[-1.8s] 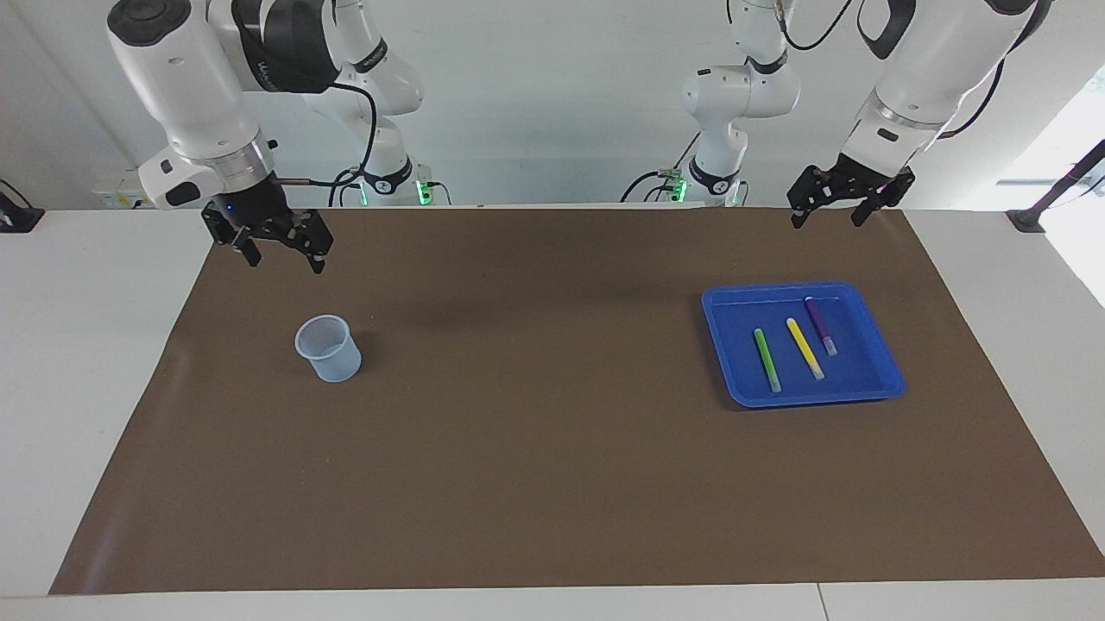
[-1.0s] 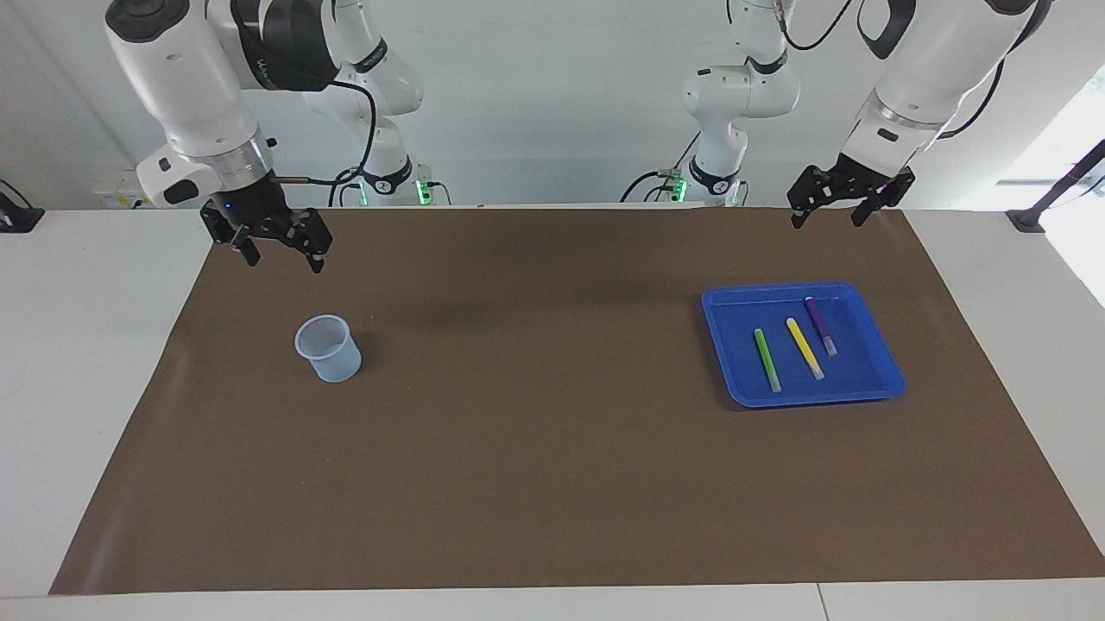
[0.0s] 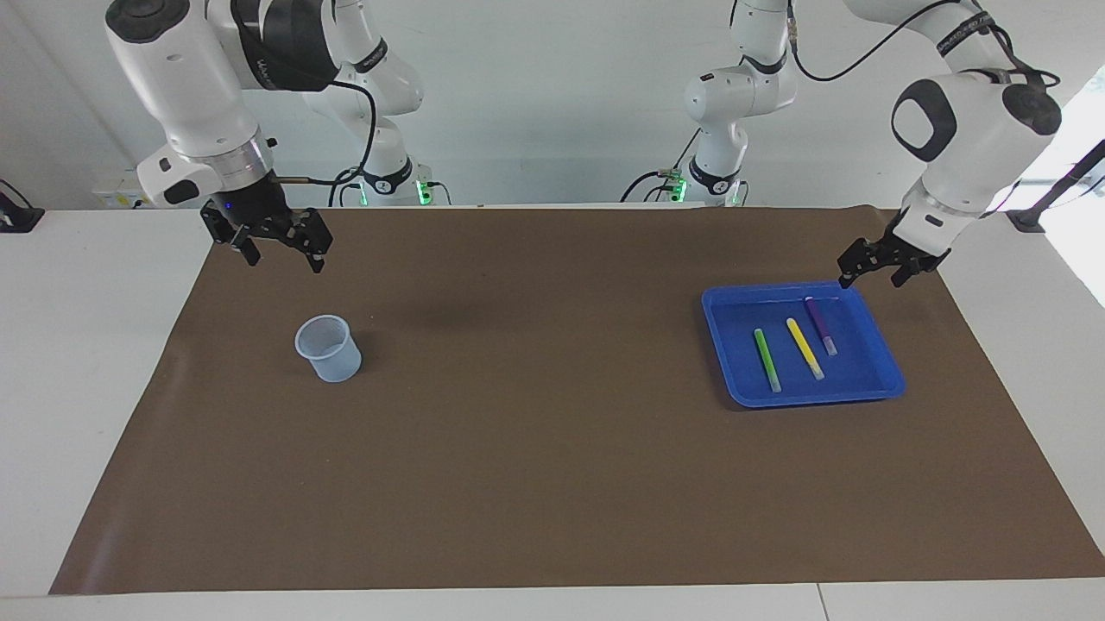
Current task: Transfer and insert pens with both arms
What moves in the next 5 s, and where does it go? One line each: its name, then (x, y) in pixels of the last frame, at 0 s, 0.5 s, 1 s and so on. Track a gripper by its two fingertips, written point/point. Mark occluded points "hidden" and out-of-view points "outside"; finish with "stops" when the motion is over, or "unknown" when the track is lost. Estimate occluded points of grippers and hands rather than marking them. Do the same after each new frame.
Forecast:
purple pen: (820, 326) (820, 326) (820, 326) (820, 326) (820, 326) (824, 325) (833, 321) (830, 311) (793, 292) (720, 270) (640, 249)
robot's left gripper: (847, 286)/(896, 284) (842, 340)/(886, 342) (826, 348)/(865, 351) (821, 345)/(854, 348) (819, 341)/(849, 344) (828, 343)/(837, 343) (830, 342)/(838, 343) (847, 330)/(855, 330) (801, 312)/(807, 308) (738, 291)/(739, 284) (645, 262)/(645, 254)
robot's right gripper: (257, 261)/(317, 268) (257, 261)/(317, 268) (257, 261)/(317, 268) (257, 261)/(317, 268) (257, 261)/(317, 268) (257, 261)/(317, 268) (254, 261)/(314, 268) (252, 261)/(311, 268) (252, 261)/(311, 268) (269, 262)/(328, 266) (342, 267)/(395, 265)

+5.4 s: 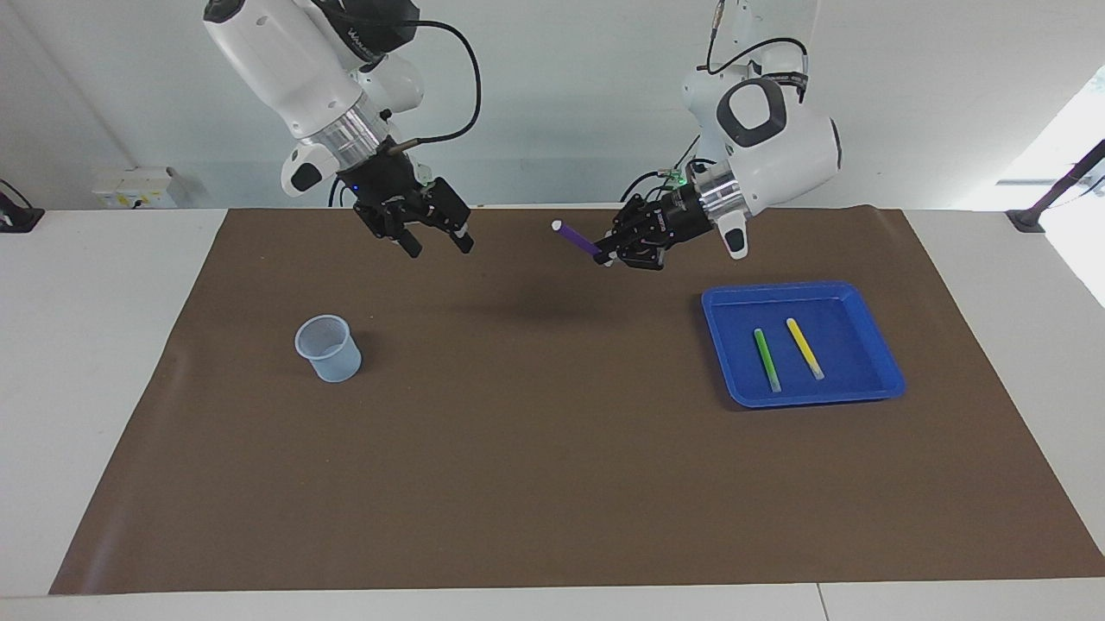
purple pen: (582, 243) (564, 245) (558, 244) (559, 243) (557, 242) (551, 243) (490, 258) (386, 280) (321, 297) (297, 314) (305, 328)
robot's left gripper: (596, 261)/(595, 253) (578, 261)/(575, 253) (572, 259)/(569, 251) (573, 258)/(570, 250) (571, 258)/(568, 250) (576, 265)/(564, 238) (610, 280)/(585, 238) (674, 293)/(656, 252) (719, 293)/(718, 255) (766, 300)/(779, 268) (804, 317)/(837, 301)
robot's right gripper: (421, 253)/(468, 248) (475, 233)/(523, 229) (506, 227)/(556, 220) (519, 236)/(559, 229) (539, 235)/(549, 233) (535, 238)/(545, 236) (469, 249)/(479, 248) (363, 275)/(375, 274) (283, 286)/(294, 284) (279, 309)/(290, 307) (290, 321)/(300, 320)

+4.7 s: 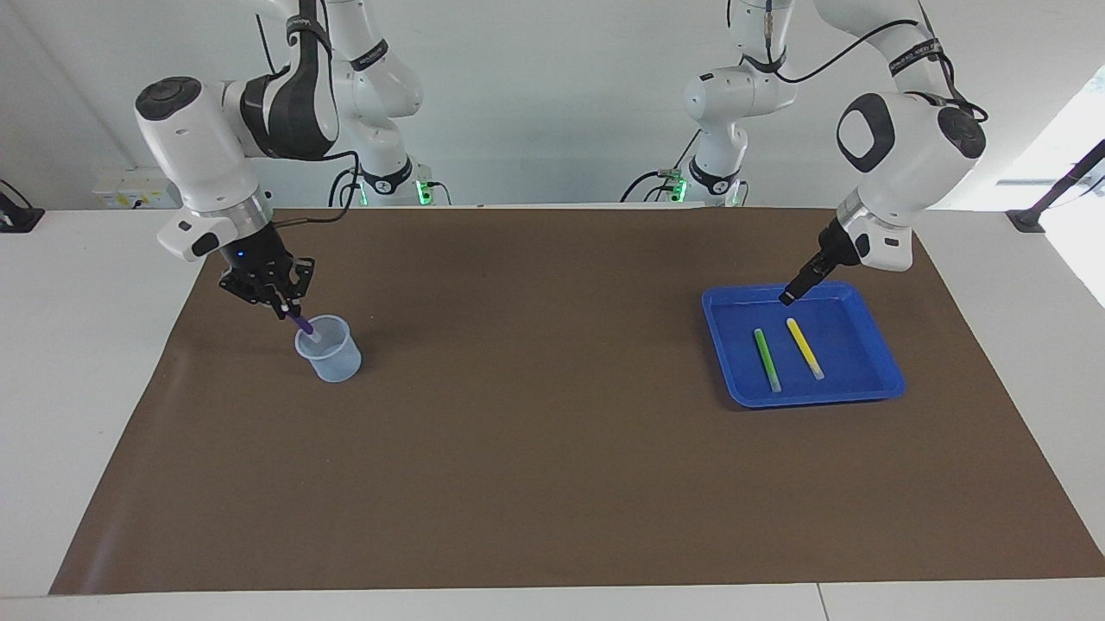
purple pen: (302, 323) (308, 333) (315, 343) (324, 350) stops
yellow pen: (805, 348) (805, 348) (805, 348) (805, 348) (805, 348) (808, 348) (816, 334) (778, 304) (700, 276) (616, 255) (578, 244)
robot's left gripper: (787, 302)/(811, 279) (801, 336)/(841, 326) (795, 356)/(835, 353) (797, 358)/(829, 355) (803, 359)/(822, 357) (809, 359)/(816, 358) (817, 346)/(825, 345) (782, 314)/(787, 310) (706, 287)/(707, 280) (620, 268)/(620, 259) (564, 256)/(562, 248)
robot's right gripper: (285, 316)/(296, 314) (293, 327)/(304, 326) (295, 332)/(305, 331) (275, 332)/(320, 327) (253, 328)/(309, 321) (254, 289)/(313, 285) (264, 268)/(327, 268) (259, 245)/(324, 244) (261, 241)/(325, 240) (260, 241)/(324, 240) (245, 241)/(310, 242)

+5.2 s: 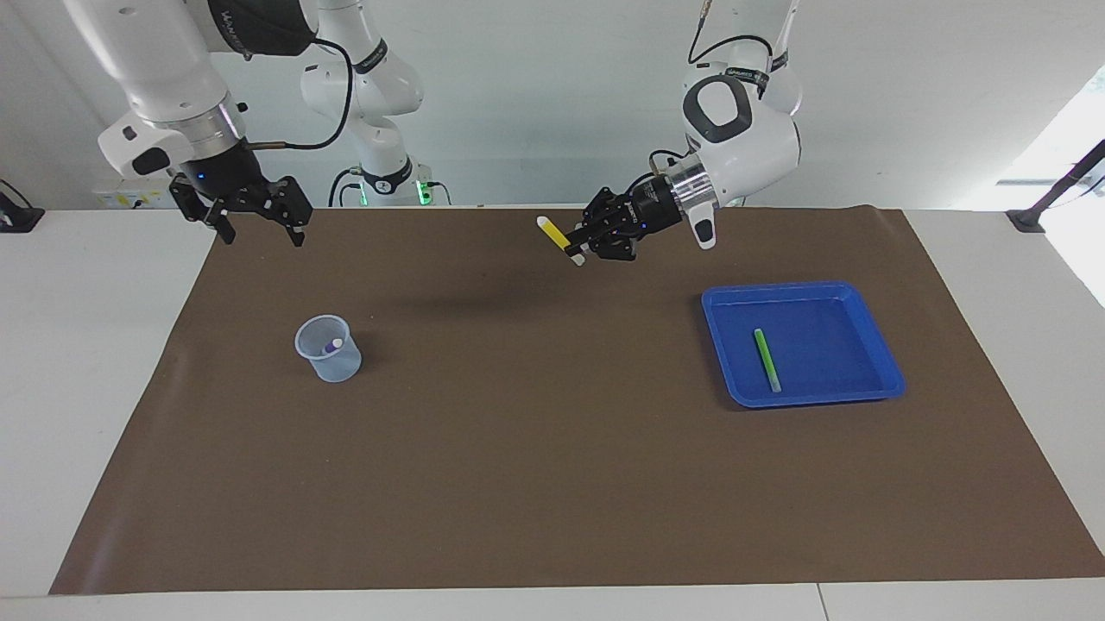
yellow pen: (561, 240) (558, 233) (558, 233) (558, 233) (558, 233) (559, 235) (563, 238) (561, 236) (551, 243) (464, 277) (354, 296)
robot's left gripper: (567, 252)/(565, 244) (565, 245)/(563, 238) (565, 246)/(562, 238) (565, 246)/(562, 238) (565, 245)/(563, 238) (566, 247)/(564, 239) (569, 249)/(566, 241) (569, 249)/(566, 241) (575, 257)/(565, 236) (593, 269)/(572, 227) (623, 286)/(605, 247)
robot's right gripper: (233, 239)/(297, 241) (237, 234)/(302, 236) (325, 231)/(385, 224) (413, 222)/(472, 210) (483, 219)/(541, 204) (516, 231)/(569, 216) (531, 229)/(570, 218) (549, 227)/(560, 223) (538, 233)/(549, 230) (451, 266)/(462, 265) (342, 290)/(354, 289)

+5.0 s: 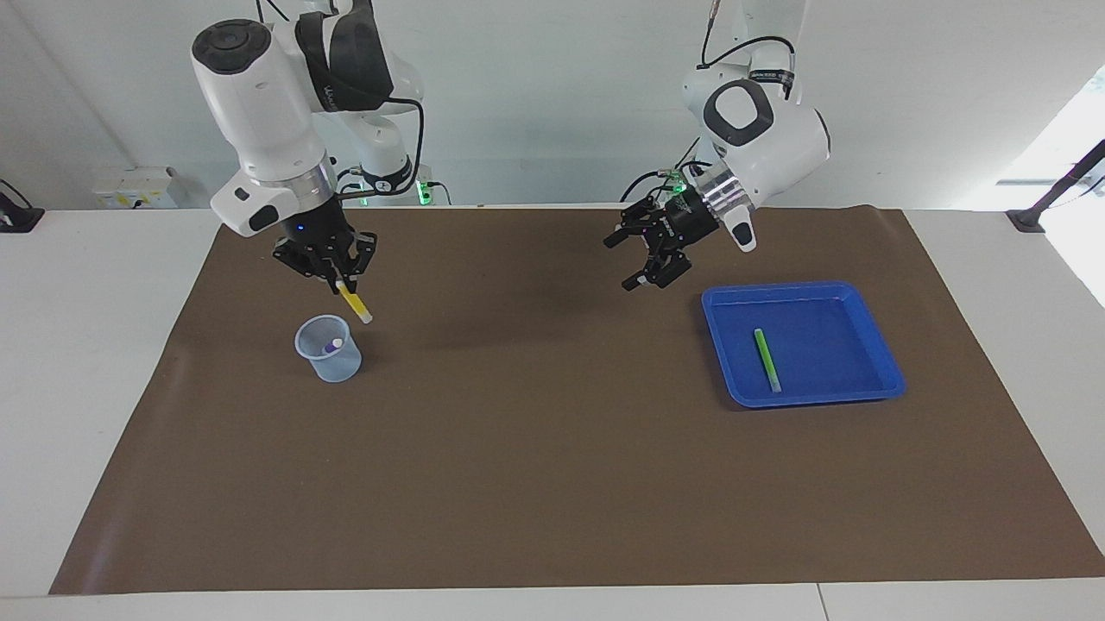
yellow pen: (351, 297) (321, 306) (316, 324) (323, 330) (331, 352) stops
green pen: (767, 361) (767, 361) (767, 361) (767, 361) (767, 361) (768, 361) (770, 360) (778, 356) (782, 338) (749, 313) (703, 292)
robot's left gripper: (624, 287)/(607, 248) (664, 295)/(664, 259) (726, 306)/(741, 278) (752, 332)/(786, 316) (751, 352)/(792, 345) (754, 371)/(790, 365) (768, 372)/(776, 371) (777, 368)/(785, 367) (782, 351)/(789, 348) (752, 326)/(756, 320) (707, 305)/(707, 297)
robot's right gripper: (340, 290)/(352, 289) (306, 293)/(317, 292) (300, 311)/(311, 310) (310, 319)/(320, 318) (283, 322)/(333, 316) (255, 311)/(316, 306) (239, 280)/(304, 277) (250, 270)/(315, 268) (244, 251)/(311, 250) (237, 237)/(302, 237) (239, 231)/(302, 235)

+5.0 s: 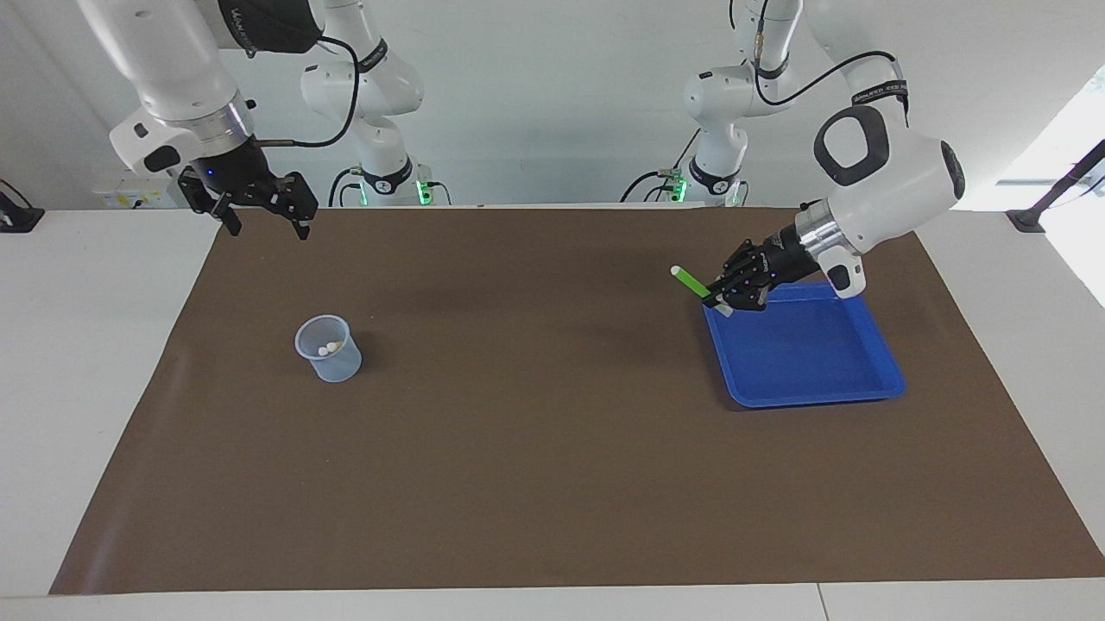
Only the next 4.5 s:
green pen: (701, 291) (632, 248) (573, 238) (542, 240) (539, 240) (539, 242) (538, 242) (523, 250) (438, 275) (342, 298)
robot's left gripper: (705, 304)/(705, 296) (637, 262)/(636, 253) (568, 252)/(566, 244) (545, 253)/(542, 245) (543, 254)/(540, 246) (544, 255)/(541, 247) (543, 256)/(540, 248) (548, 264)/(533, 236) (560, 270)/(538, 231) (604, 293)/(578, 254)
robot's right gripper: (239, 231)/(302, 235) (269, 232)/(330, 231) (385, 225)/(442, 219) (484, 229)/(539, 223) (501, 233)/(554, 227) (512, 236)/(546, 232) (525, 236)/(535, 235) (516, 241)/(527, 240) (429, 276)/(440, 275) (310, 291)/(322, 289)

